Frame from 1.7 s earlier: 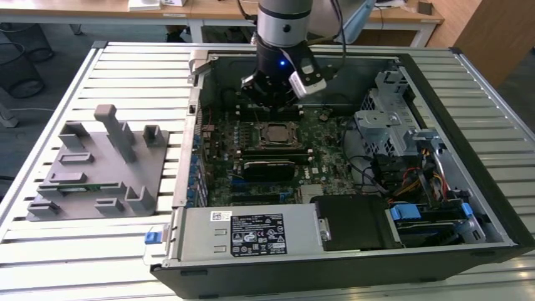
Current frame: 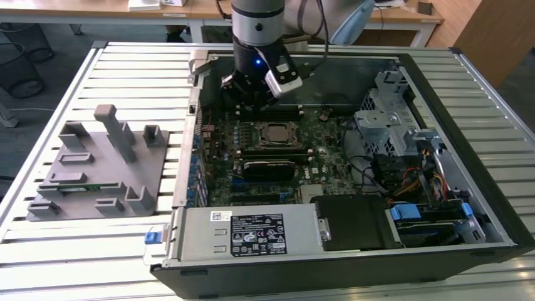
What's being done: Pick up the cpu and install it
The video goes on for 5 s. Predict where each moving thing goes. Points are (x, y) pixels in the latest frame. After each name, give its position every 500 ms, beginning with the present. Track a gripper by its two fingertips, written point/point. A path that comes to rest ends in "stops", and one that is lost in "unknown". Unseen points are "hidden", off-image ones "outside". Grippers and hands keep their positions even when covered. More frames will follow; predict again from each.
gripper: (256, 127)/(255, 127) (254, 126)/(254, 126) (254, 126)/(253, 126) (252, 126)/(251, 126) (249, 126)/(248, 126) (246, 126)/(245, 126) (242, 126)/(242, 126) (241, 123)/(241, 123) (241, 120)/(241, 120) (243, 119)/(243, 119) (244, 117)/(244, 117)

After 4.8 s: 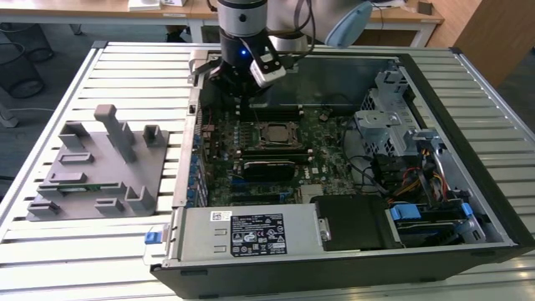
metal CPU socket locking lever: (256, 115) (256, 115) (256, 115) (256, 115) (256, 114) (258, 113) (261, 113) (263, 113) (265, 114) stops
gripper: (244, 118)/(244, 118) (244, 117)/(244, 117) (244, 117)/(244, 117) (245, 116)/(244, 116) (247, 116)/(247, 116) (251, 116)/(251, 116) (256, 116)/(256, 116) (262, 115)/(262, 115) (265, 114)/(265, 114) stops

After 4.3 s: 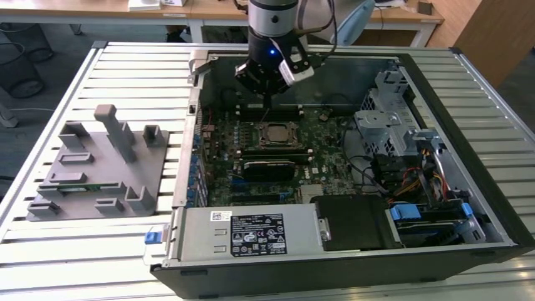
gripper: (265, 113)/(265, 113) (266, 114)/(266, 114) (267, 115)/(267, 115) (270, 117)/(269, 117) (272, 118)/(272, 118) (273, 119)/(272, 119) (274, 119)/(274, 119) (275, 120)/(275, 120) stops

